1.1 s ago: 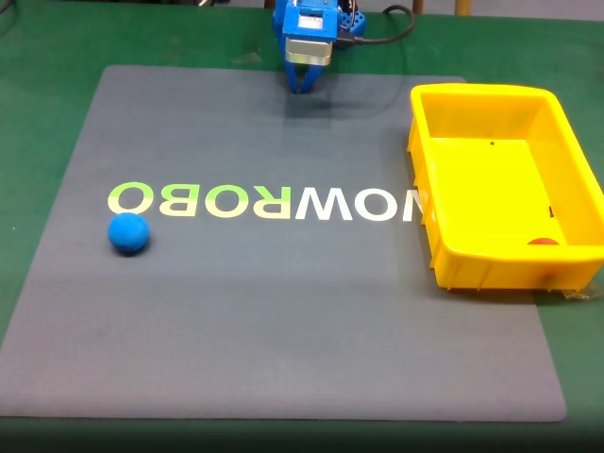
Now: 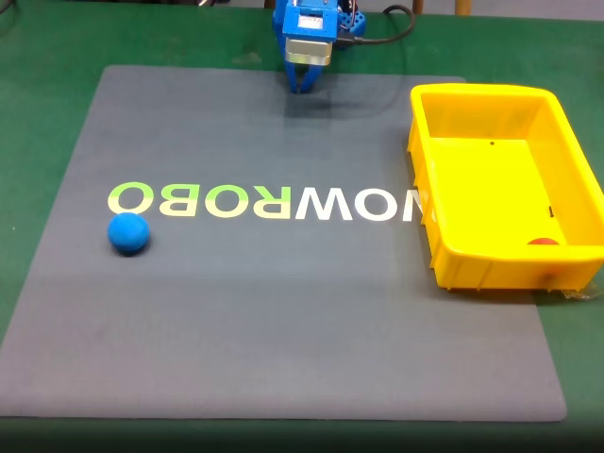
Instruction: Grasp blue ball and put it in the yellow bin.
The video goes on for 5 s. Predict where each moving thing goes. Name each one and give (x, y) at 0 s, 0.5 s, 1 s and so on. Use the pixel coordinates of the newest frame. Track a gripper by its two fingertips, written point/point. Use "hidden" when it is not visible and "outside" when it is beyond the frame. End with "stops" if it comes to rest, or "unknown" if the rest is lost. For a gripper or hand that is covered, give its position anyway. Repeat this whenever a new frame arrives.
blue ball: (128, 232) (128, 232) (128, 232) (128, 232) (128, 232) (128, 232) (128, 232) (124, 231) (114, 219) (211, 140) (392, 77)
blue gripper: (294, 92)/(304, 92) (296, 92)/(307, 92) (273, 77)/(324, 87) (179, 68)/(246, 91) (134, 134)/(197, 156) (115, 182)/(178, 203) (102, 210)/(166, 232) (99, 228)/(149, 246) (99, 226)/(130, 239) (192, 153)/(233, 160) (372, 96)/(414, 93)

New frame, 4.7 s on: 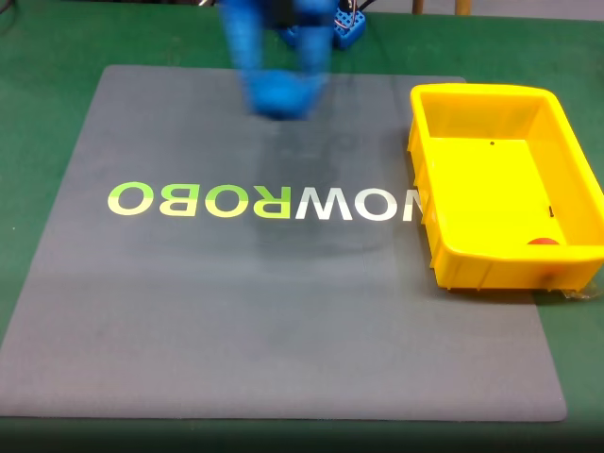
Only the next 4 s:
blue ball: (278, 94) (468, 65) (526, 120) (521, 176) (528, 185) stops
blue gripper: (257, 109)/(304, 113) (449, 87)/(488, 79) (525, 79)/(587, 43) (511, 85)/(598, 31) (444, 63)/(495, 34) (357, 62)/(368, 60) (315, 96)/(325, 95) stops

